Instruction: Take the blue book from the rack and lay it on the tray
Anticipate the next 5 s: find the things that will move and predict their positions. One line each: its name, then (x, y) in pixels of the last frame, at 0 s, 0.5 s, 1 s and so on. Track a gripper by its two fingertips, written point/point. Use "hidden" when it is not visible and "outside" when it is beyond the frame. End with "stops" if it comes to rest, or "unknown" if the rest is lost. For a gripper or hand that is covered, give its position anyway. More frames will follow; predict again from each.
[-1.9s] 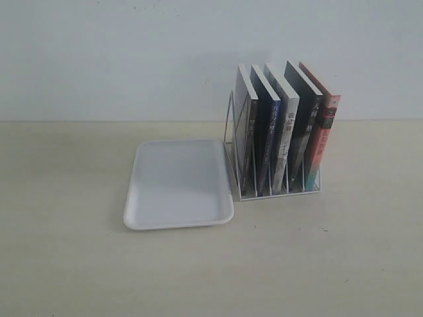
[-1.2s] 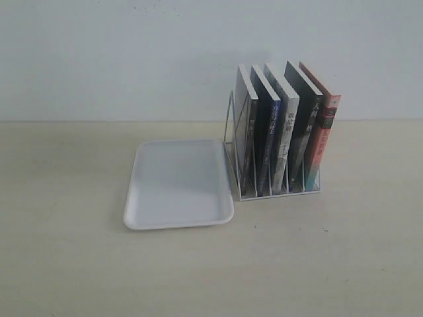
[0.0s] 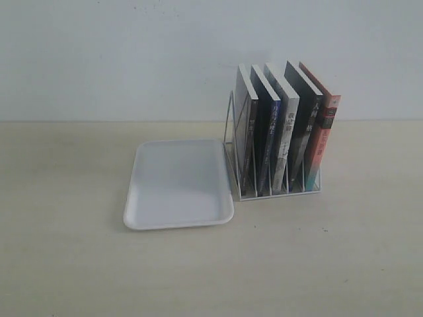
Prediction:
blue book with moon cover: (262, 130) (262, 130) (262, 130) (262, 130) (262, 130) (262, 130) (263, 130) (249, 132) stops
red and teal book: (313, 126) (313, 126) (313, 126) (313, 126) (313, 126) (313, 126) (317, 125) (305, 121) (308, 103) stops
black book: (298, 126) (298, 126) (298, 126) (298, 126) (298, 126) (298, 126) (299, 126) (283, 126) (284, 127) (290, 126) (290, 126)
white book: (278, 128) (278, 128) (278, 128) (278, 128) (278, 128) (278, 128) (279, 128) (264, 130) (267, 129) stops
grey book with dark spine: (245, 129) (245, 129) (245, 129) (245, 129) (245, 129) (245, 129) (246, 129) (233, 132) stops
robot's right gripper: outside outside outside outside (357, 33)/(360, 33) (319, 74)/(345, 68) (318, 96)/(338, 92) (303, 94)/(312, 90) (312, 65)/(323, 61) stops

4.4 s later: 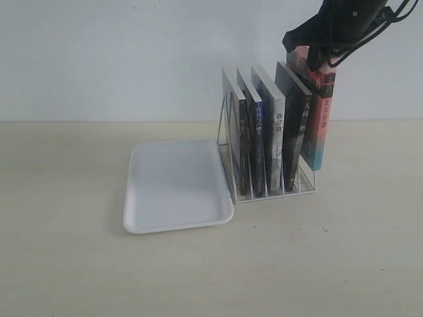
red and teal book: (310, 105) (310, 105) (300, 116) (306, 124) stops
black book: (290, 126) (290, 126) (287, 126) (288, 126) (290, 126) (291, 126) (291, 126) (290, 126) (290, 126) (290, 112) (290, 95)
robot's right gripper: (312, 65)/(323, 61) (312, 65)/(323, 62) (302, 82)/(312, 80) (302, 79)/(322, 75) (303, 52)/(332, 48) (284, 69)/(312, 67) (285, 88)/(312, 85) (291, 91)/(307, 89) (291, 104)/(302, 103) (295, 95)/(301, 94) (300, 69)/(307, 68)

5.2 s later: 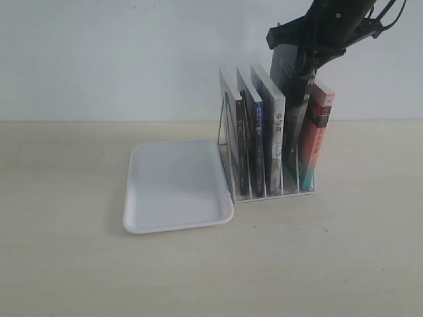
blue book with moon cover: (251, 131) (251, 131) (251, 131) (251, 131) (251, 131) (251, 131) (251, 131) (252, 131) (254, 130) (256, 119) (260, 93)
black book: (290, 95) (290, 96) (290, 107) (290, 124) (291, 128) stops
robot's right gripper: (300, 69)/(306, 68) (300, 69)/(306, 68) (295, 85)/(302, 84) (289, 88)/(308, 85) (295, 41)/(316, 39) (246, 76)/(266, 72) (249, 95)/(269, 90) (245, 112)/(264, 108) (255, 110)/(262, 109) (258, 96)/(264, 95) (267, 67)/(274, 65)

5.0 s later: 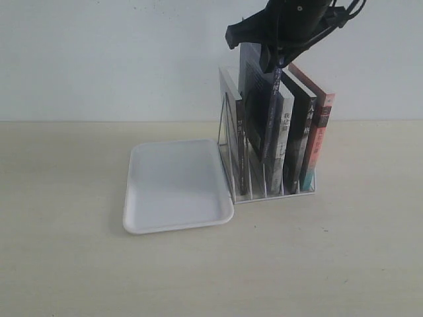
blue book with moon cover: (260, 93) (260, 94) (263, 78) (243, 27) (128, 42) (76, 105) (111, 135) (127, 136) (142, 144) (158, 154) (169, 172)
robot's right gripper: (267, 67)/(274, 65) (267, 68)/(275, 66) (272, 51)/(279, 49) outside outside (138, 100)/(139, 90) (152, 142)/(150, 133) (154, 131)/(153, 123) (186, 142)/(186, 135) (183, 150)/(184, 142) (195, 165)/(200, 150)

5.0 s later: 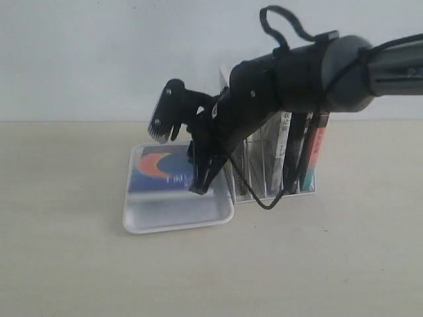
blue book with moon cover: (169, 172) (174, 182) stops
robot's right gripper: (195, 165)/(200, 150) (213, 134)/(215, 132) (251, 150)/(251, 150) (273, 158)/(274, 158) (321, 178)/(321, 178) (325, 153)/(325, 153) outside outside outside stops

